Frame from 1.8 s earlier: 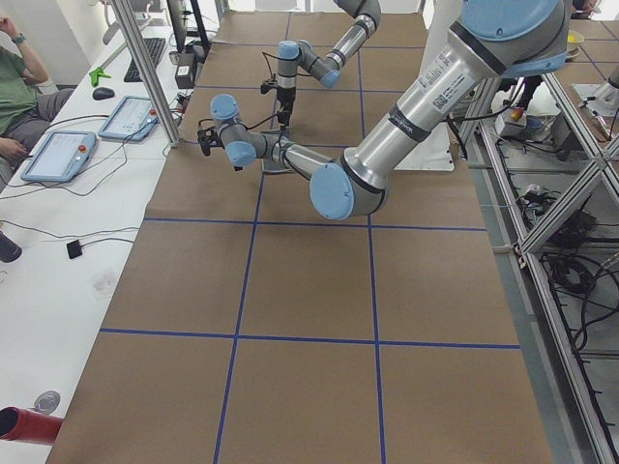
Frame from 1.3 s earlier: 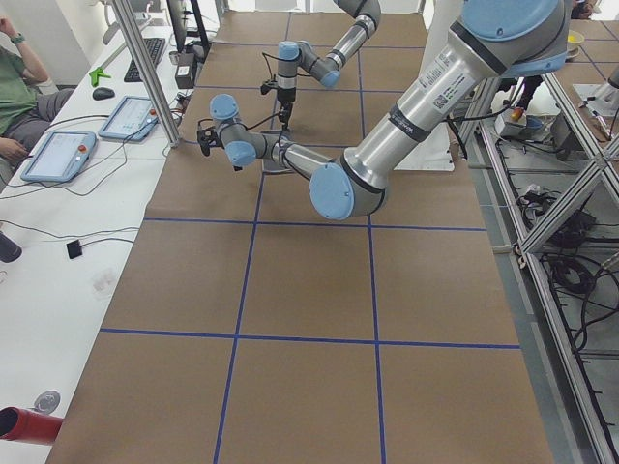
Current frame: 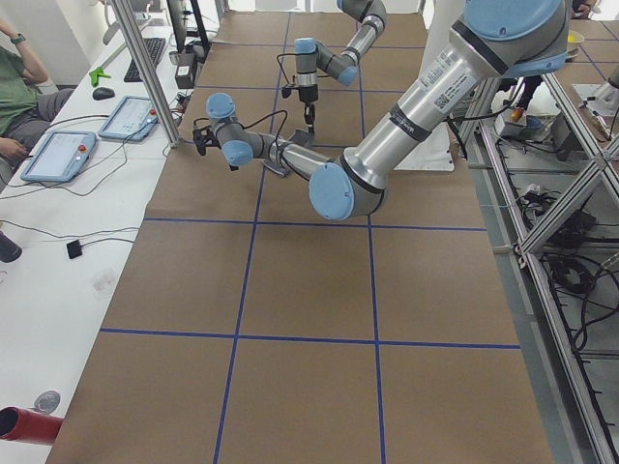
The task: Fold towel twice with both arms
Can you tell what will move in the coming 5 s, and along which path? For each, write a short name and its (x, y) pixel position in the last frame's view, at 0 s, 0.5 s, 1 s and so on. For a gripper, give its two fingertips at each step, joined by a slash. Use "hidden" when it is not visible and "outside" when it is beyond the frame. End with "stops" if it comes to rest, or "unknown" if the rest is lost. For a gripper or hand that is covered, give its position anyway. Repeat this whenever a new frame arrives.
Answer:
grey and pink towel: (288, 154) (312, 161) (318, 164) (321, 166) stops
robot's left gripper: (234, 168)/(228, 147) (234, 173)/(228, 152) (234, 181)/(228, 160) (231, 182)/(225, 161) (228, 186)/(222, 164) (253, 192)/(247, 168) (305, 183)/(296, 161) (344, 177)/(334, 158) (355, 183)/(345, 165) (357, 186)/(348, 170) (357, 185)/(351, 174)
robot's right gripper: (312, 131)/(312, 131) (341, 152)/(341, 152) (346, 167)/(346, 167) (346, 167)/(346, 161) (320, 146)/(322, 139) (288, 118)/(293, 111) (279, 103)/(281, 96) stops

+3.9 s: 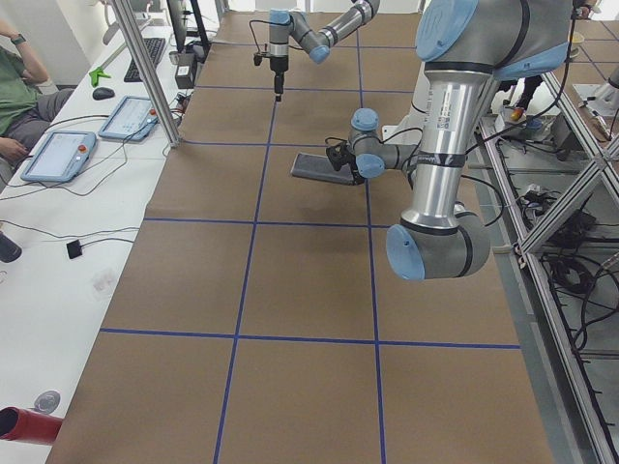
grey and pink towel: (325, 168) (325, 168) (325, 168) (325, 168) (324, 167) (321, 166) (314, 167) (307, 167) (304, 168) stops
robot's left gripper: (354, 182)/(344, 164) (357, 186)/(348, 169) (357, 185)/(351, 173) (355, 180)/(353, 175) (354, 169)/(354, 169) (342, 157)/(342, 157) (313, 151)/(313, 151) (300, 154)/(300, 153) (297, 158)/(297, 158) (295, 163)/(295, 162) (293, 170)/(288, 162)

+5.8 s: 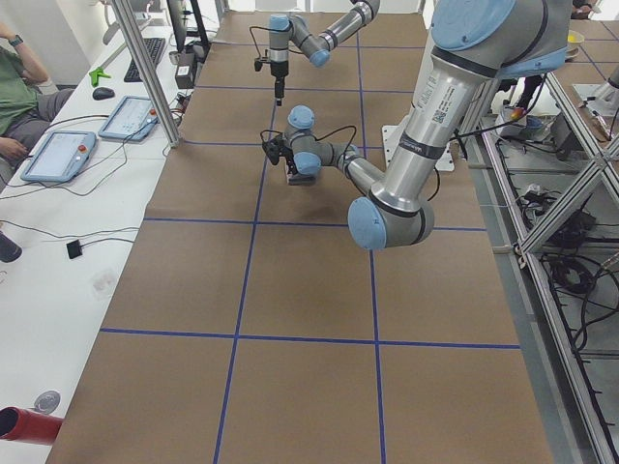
robot's left gripper: (289, 171)/(278, 153) (279, 157)/(267, 138) (250, 162)/(241, 141) (223, 193)/(225, 172) (206, 257)/(218, 231) (213, 311)/(228, 280) (244, 366)/(257, 332) (257, 341)/(267, 308) (268, 321)/(278, 288) stops
robot's right gripper: (280, 104)/(282, 96) (274, 98)/(277, 90) (264, 77)/(266, 68) (261, 46)/(260, 34) (271, 20)/(268, 9) (284, 9)/(282, 0) (296, 9)/(295, 1) (298, 10)/(297, 2) (298, 10)/(297, 2) (298, 10)/(297, 3) (303, 8)/(304, 0)

